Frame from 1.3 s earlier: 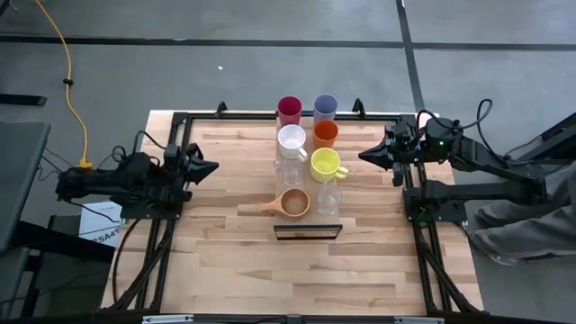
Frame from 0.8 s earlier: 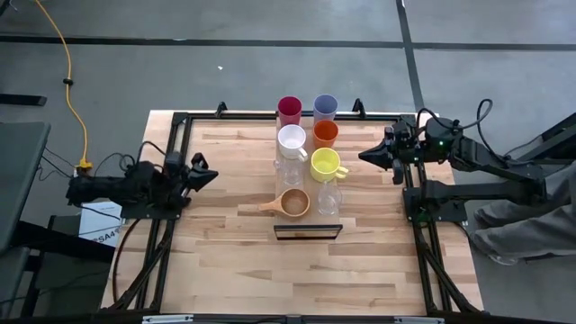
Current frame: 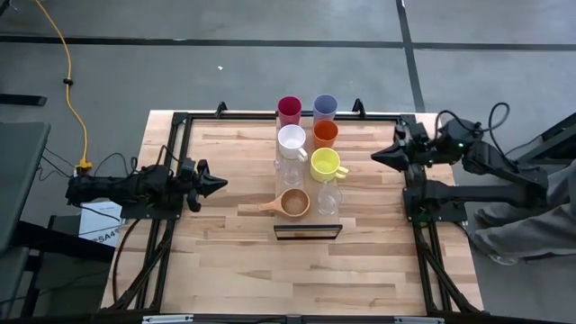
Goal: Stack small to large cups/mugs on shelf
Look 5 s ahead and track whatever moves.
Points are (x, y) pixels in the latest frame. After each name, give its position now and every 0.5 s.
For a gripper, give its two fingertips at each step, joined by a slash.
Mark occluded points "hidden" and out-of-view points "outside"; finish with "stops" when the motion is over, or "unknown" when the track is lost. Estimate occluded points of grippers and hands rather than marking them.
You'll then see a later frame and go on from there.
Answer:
robot's right gripper: (369, 157)/(369, 157) (364, 186)/(364, 186) (371, 195)/(371, 195) (364, 203)/(364, 203) (362, 191)/(362, 191) stops

